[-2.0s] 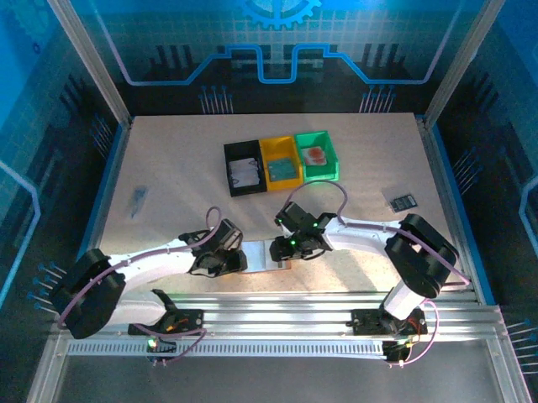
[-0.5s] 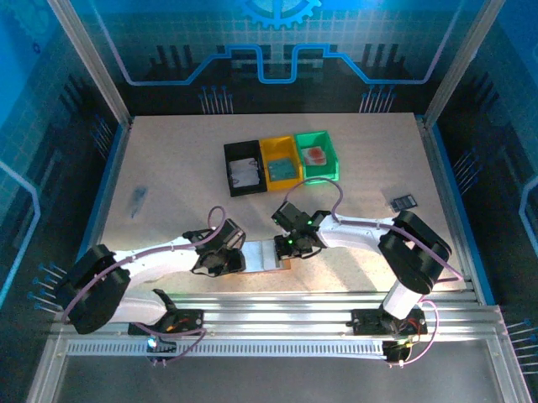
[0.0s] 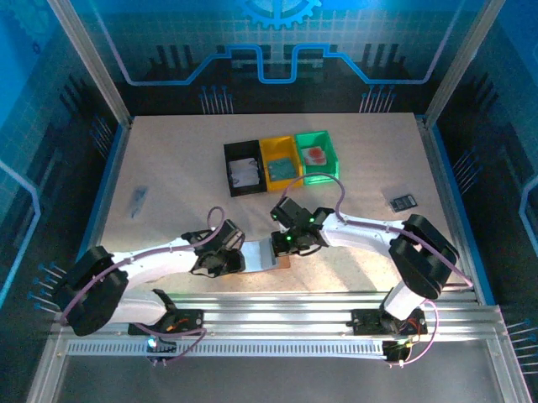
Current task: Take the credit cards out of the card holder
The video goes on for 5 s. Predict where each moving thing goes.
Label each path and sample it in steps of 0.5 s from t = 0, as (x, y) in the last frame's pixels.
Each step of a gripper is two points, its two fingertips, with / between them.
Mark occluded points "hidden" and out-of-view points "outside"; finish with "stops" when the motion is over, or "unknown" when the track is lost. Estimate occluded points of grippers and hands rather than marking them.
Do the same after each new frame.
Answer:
brown card holder: (263, 255) (265, 256) (271, 257) (280, 256) stops
white patterned credit card: hidden hidden (261, 257) (268, 256) (270, 256) (269, 256) (269, 255) (269, 255) (269, 255) (269, 255) (274, 254)
robot's left gripper: (231, 269)/(240, 268) (231, 268)/(242, 267) (235, 265)/(247, 263) (235, 264)/(248, 261) (236, 265)/(249, 263) (239, 264)/(252, 261) stops
robot's right gripper: (277, 250)/(277, 250) (264, 249)/(264, 249) (258, 253)/(258, 253) (266, 255)/(266, 255) (279, 247)/(279, 247) (292, 246)/(302, 245) (276, 248)/(284, 248) (272, 252)/(279, 251) (274, 252)/(280, 252) (275, 255)/(277, 254) (278, 253)/(278, 253)

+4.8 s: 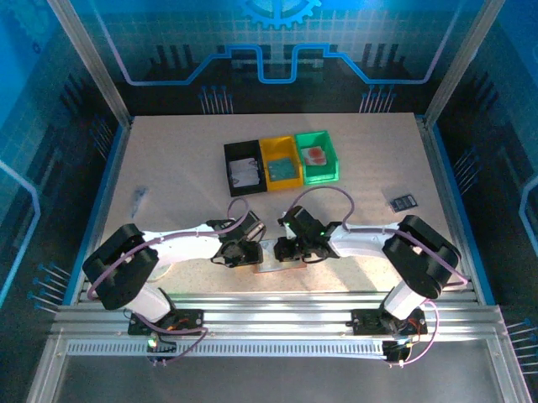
white patterned credit card: (271, 254) (278, 253) (289, 246) (285, 240) (274, 234) (267, 232) (267, 233) (267, 234) (259, 207) (249, 174) (246, 163)
robot's left gripper: (243, 264)/(256, 262) (243, 263)/(256, 262) (243, 261)/(257, 259) (250, 250)/(264, 248) (258, 243)/(266, 241) (265, 234)/(267, 233) (266, 232)/(266, 232) (266, 235)/(266, 235) (258, 213)/(258, 213) (251, 167)/(251, 167) (242, 159)/(242, 159)
robot's right gripper: (277, 254)/(277, 254) (283, 250)/(283, 250) (295, 242)/(295, 242) (293, 237)/(293, 237) (283, 231)/(283, 231) (278, 229)/(278, 229) (276, 229)/(276, 229) (276, 233)/(281, 233) (288, 225)/(296, 223) (296, 219)/(304, 215) (300, 220)/(308, 217)

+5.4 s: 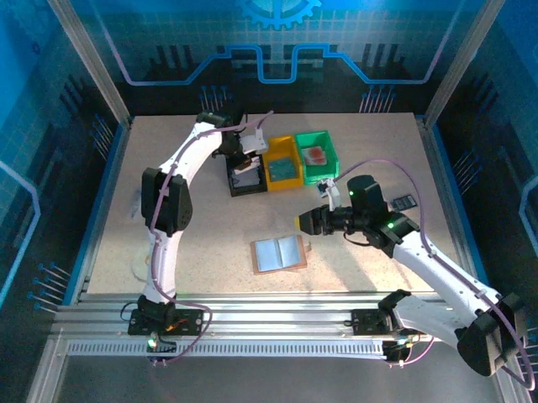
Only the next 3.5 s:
robot's left gripper: (246, 166)/(246, 166) (245, 168)/(245, 168) (245, 172)/(246, 174) (245, 167)/(247, 175) (245, 150)/(249, 163) (236, 91)/(259, 116) (189, 190)/(219, 196) (176, 197)/(204, 197)
robot's right gripper: (296, 220)/(304, 217) (293, 218)/(300, 215) (289, 216)/(297, 214) (289, 216)/(296, 213) (288, 216)/(296, 213) (291, 206)/(309, 199) (354, 200)/(385, 200) (357, 195)/(386, 195)

